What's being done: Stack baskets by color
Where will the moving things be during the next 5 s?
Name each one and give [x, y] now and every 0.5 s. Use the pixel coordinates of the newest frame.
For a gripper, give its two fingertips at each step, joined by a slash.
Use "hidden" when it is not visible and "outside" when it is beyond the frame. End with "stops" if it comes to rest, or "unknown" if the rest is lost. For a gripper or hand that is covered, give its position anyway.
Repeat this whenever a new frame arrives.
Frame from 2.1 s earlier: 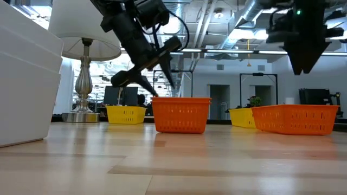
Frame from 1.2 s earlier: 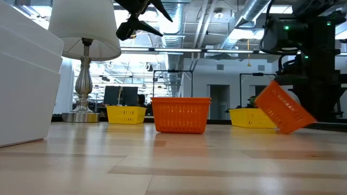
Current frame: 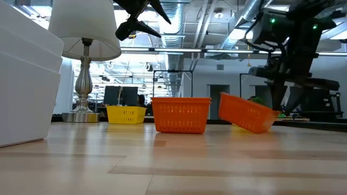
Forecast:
orange plastic basket: [181, 115] [181, 115] [181, 115] [180, 115] [163, 114] [163, 114] [163, 114] [162, 114] [162, 114] [162, 114] [156, 114]
orange plastic basket: [248, 113] [260, 115] [276, 113] [279, 113] [237, 53] [204, 36] [189, 32] [181, 46] [173, 64] [164, 83] [157, 86]
robot's left gripper: [162, 36]/[171, 25] [162, 37]/[170, 25] [164, 34]/[172, 21] [164, 33]/[172, 19] [161, 23]/[169, 9] [167, 19]/[174, 5] [165, 29]/[173, 16] [169, 36]/[171, 34] [161, 53]/[161, 53] [157, 87]/[157, 87] [150, 87]/[150, 87]
robot's right gripper: [274, 110]/[286, 113] [262, 111]/[264, 111] [262, 109]/[263, 110] [272, 100]/[273, 101] [237, 56]/[238, 56] [210, 24]/[210, 24] [199, 20]/[199, 20] [197, 17]/[197, 17] [223, 17]/[231, 26] [227, 16]/[235, 26] [226, 19]/[234, 28]

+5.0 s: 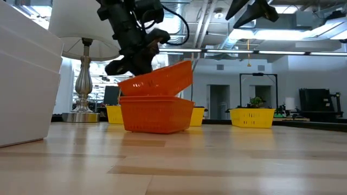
orange plastic basket: [157, 86] [155, 91] [154, 109] stops
yellow plastic basket: [186, 116] [186, 116] [186, 116] [186, 116] [186, 116] [186, 116] [186, 116] [186, 116] [188, 115] [192, 111] [161, 88]
robot's left gripper: [150, 87]/[150, 87] [147, 90]/[149, 89] [143, 92]/[153, 86] [147, 68]/[158, 62] [141, 88]/[151, 87] [141, 95]/[151, 94] [142, 95]/[153, 93] [160, 97]/[170, 93] [168, 114]/[180, 110] [176, 111]/[176, 111] [155, 76]/[155, 76]
robot's right gripper: [226, 19]/[234, 28] [227, 19]/[234, 28] [228, 21]/[236, 30] [236, 35]/[246, 41] [237, 52]/[246, 55] [239, 56]/[249, 58] [239, 56]/[249, 58] [242, 59]/[251, 61] [249, 58]/[257, 59] [260, 48]/[267, 49] [268, 42]/[275, 43]

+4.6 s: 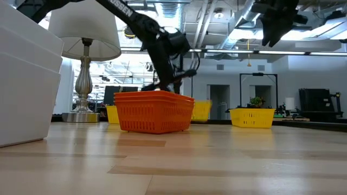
yellow plastic basket: [126, 115] [126, 115] [126, 115] [126, 115] [129, 115] [133, 115] hidden hidden hidden hidden hidden
yellow plastic basket: [192, 111] [153, 82] [135, 91] [129, 94] [130, 100] [136, 99] [140, 98] hidden hidden hidden hidden
stack of white bins: [11, 79] [11, 79] [11, 79] [11, 79] [11, 79] [11, 79] [11, 79] [11, 79] [11, 79] [11, 79] [22, 81]
robot's left gripper: [179, 105]/[179, 105] [143, 73]/[143, 73] [125, 80]/[125, 80] [119, 82]/[119, 82] [120, 91]/[120, 91] [127, 92]/[127, 92] [133, 93]/[133, 93] [124, 94]/[133, 95] [131, 61]/[141, 58] outside outside
robot's right gripper: [262, 46]/[270, 47] [268, 41]/[275, 42] stops

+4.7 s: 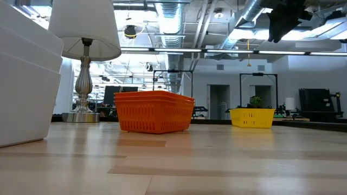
orange plastic basket: [154, 114] [155, 114] [156, 115] [157, 115] [157, 115] [157, 115] [153, 115] [145, 115] stops
orange plastic basket: [154, 109] [155, 110] [156, 110] [157, 110] [157, 110] [157, 110] [153, 110] [145, 110] stops
stack of white bins: [11, 79] [29, 83] [47, 88] [65, 92] [76, 94] [85, 95] stops
robot's left gripper: outside outside [62, 106]/[62, 106] [92, 102]/[92, 102] [104, 94]/[104, 94] [115, 52]/[115, 52] [123, 17]/[123, 17] [121, 14]/[121, 14] [133, 13]/[133, 13] [140, 10]/[141, 9] [140, 12]/[144, 9]
robot's right gripper: [268, 41]/[275, 42] [269, 41]/[275, 43] [268, 41]/[274, 43] [268, 41]/[274, 43] [267, 41]/[273, 43] [234, 61]/[239, 64] [205, 97]/[210, 99] [188, 93]/[191, 96] [235, 83]/[242, 82] [260, 107]/[268, 104] [263, 116]/[271, 113]

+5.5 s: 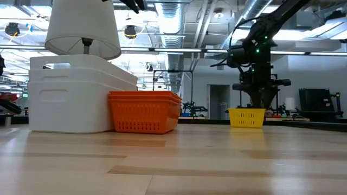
yellow plastic basket: [247, 118] [245, 118] [234, 100] [215, 55] [210, 51] [205, 48] [193, 53] [171, 69] [153, 85] [153, 92] [154, 96]
robot's left gripper: [139, 13]/[143, 11] [139, 15]/[144, 13] [149, 29]/[153, 26] [182, 29]/[187, 23] [187, 44]/[194, 39] [190, 45]/[190, 44] [180, 53]/[180, 53] [150, 66]/[150, 66] [141, 79]/[141, 79] [140, 89]/[140, 89] [139, 89]/[142, 89]
robot's right gripper: [258, 109]/[267, 108] [257, 115]/[262, 115] [246, 97]/[246, 97] [227, 53]/[228, 53] [218, 46]/[219, 46] [217, 43]/[218, 43] [222, 20]/[229, 27] outside/[252, 10] stops

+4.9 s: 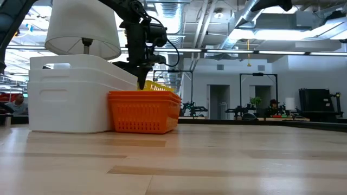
yellow plastic basket: [153, 95] [155, 98] [156, 101] [157, 102] [155, 100] [152, 97] [153, 97] [155, 99] [156, 100] [156, 100] [166, 92]
robot's left gripper: [140, 89]/[141, 89] [136, 90]/[144, 89] [132, 89]/[139, 89] [137, 89]/[137, 89] [140, 86]/[140, 86] [142, 85]/[142, 85] [146, 85]/[146, 85] [148, 89]/[148, 88] [148, 89]/[154, 87] [146, 91]/[147, 91] [155, 82]/[155, 82]

